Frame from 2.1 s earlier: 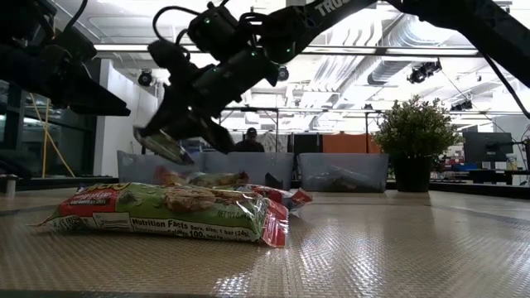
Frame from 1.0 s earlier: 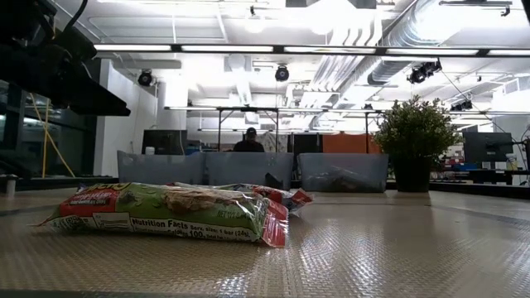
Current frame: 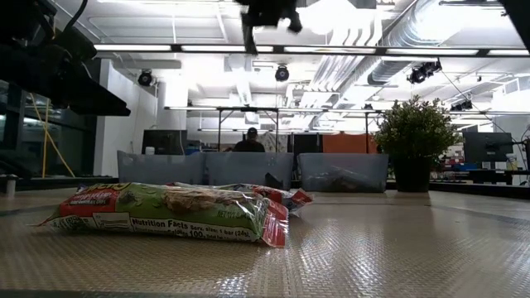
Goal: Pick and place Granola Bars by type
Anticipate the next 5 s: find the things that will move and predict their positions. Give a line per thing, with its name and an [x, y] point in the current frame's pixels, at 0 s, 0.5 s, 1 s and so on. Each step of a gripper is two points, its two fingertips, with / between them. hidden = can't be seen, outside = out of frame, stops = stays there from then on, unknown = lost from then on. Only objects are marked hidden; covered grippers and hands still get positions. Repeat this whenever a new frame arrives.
green wrapped granola bar: [248, 34] [242, 106] [259, 146] [273, 160] [272, 167] [272, 174] stops
robot's right gripper: [244, 20]/[248, 22] [236, 97]/[240, 99] [251, 138]/[256, 139] [264, 150]/[269, 151] [262, 151]/[266, 152] [256, 150]/[263, 152] [231, 130]/[239, 136] [218, 60]/[224, 68] outside outside outside

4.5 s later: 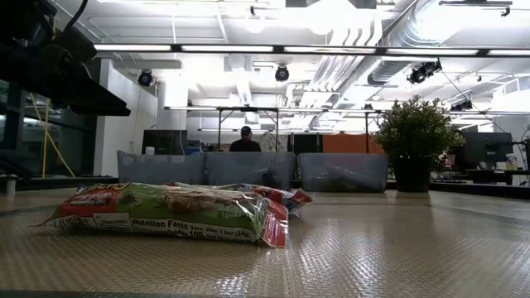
robot's left gripper: [127, 109]/[124, 101] [127, 109]/[124, 101] [127, 109]/[124, 101] [127, 109]/[124, 101] [127, 109]/[124, 101] [127, 109]/[124, 101] [127, 109]/[123, 101] [127, 109]/[123, 101] [127, 109]/[123, 101] [127, 109]/[124, 101] [138, 81]/[136, 63]
robot's right gripper: outside outside outside outside outside outside [424, 18]/[424, 18] [413, 41]/[413, 41] [418, 64]/[418, 64] [412, 71]/[412, 71] [412, 71]/[412, 71]

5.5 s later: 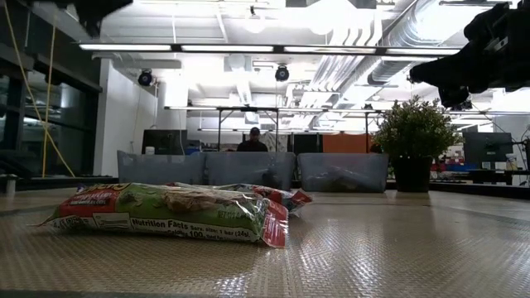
green wrapped granola bar: hidden hidden hidden hidden hidden hidden hidden hidden hidden [104, 190] [138, 139]
robot's left gripper: outside outside [113, 32]/[61, 4] [141, 63]/[91, 46] [152, 131]/[99, 121] [132, 167]/[77, 162] [130, 185]/[69, 188] [134, 196]/[71, 204] [117, 204]/[72, 209] [121, 203]/[94, 208] [133, 188]/[116, 191]

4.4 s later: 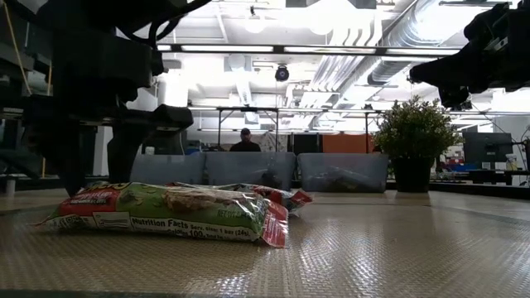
green wrapped granola bar: [99, 197] [134, 146] [168, 95] [189, 65] hidden [268, 2] [265, 18] [255, 48] [240, 79] [239, 121] [245, 148]
robot's left gripper: [119, 204]/[89, 208] [129, 194]/[111, 197] [142, 147]/[126, 147] [248, 28]/[239, 20] outside outside [260, 18]/[265, 17] [246, 50]/[250, 49] [237, 77]/[238, 75] [234, 122]/[234, 122] [239, 154]/[238, 155]

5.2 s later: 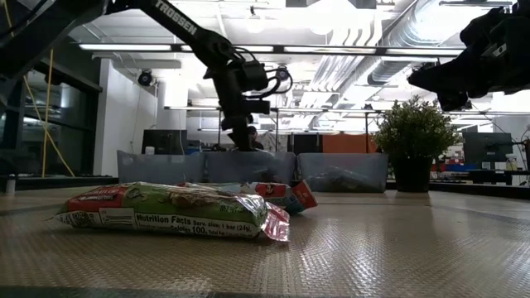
green wrapped granola bar: [248, 159] [249, 165] [250, 171] [251, 176] stops
robot's left gripper: [248, 152]/[247, 153] [250, 150]/[250, 149] [257, 85]/[257, 74] [216, 15]/outside outside [189, 59]/[174, 45] [199, 107]/[182, 97] [210, 129]/[190, 124] [215, 156]/[194, 154] [224, 158]/[198, 157] [233, 174]/[208, 175]

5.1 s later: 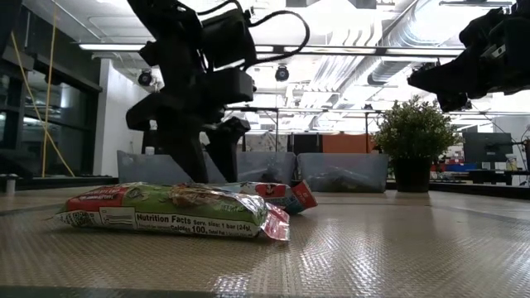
wrapped granola bar: hidden hidden hidden hidden hidden hidden hidden [243, 108] [255, 31] [235, 7] [217, 30]
robot's left gripper: [231, 176]/[205, 177] [230, 193]/[203, 194] [228, 196]/[208, 196] [226, 197]/[209, 197] [223, 197]/[210, 197] [229, 191]/[221, 192] [229, 187]/[221, 188] [247, 134]/[242, 132] [259, 25]/[259, 16] outside [218, 17]/[222, 13]

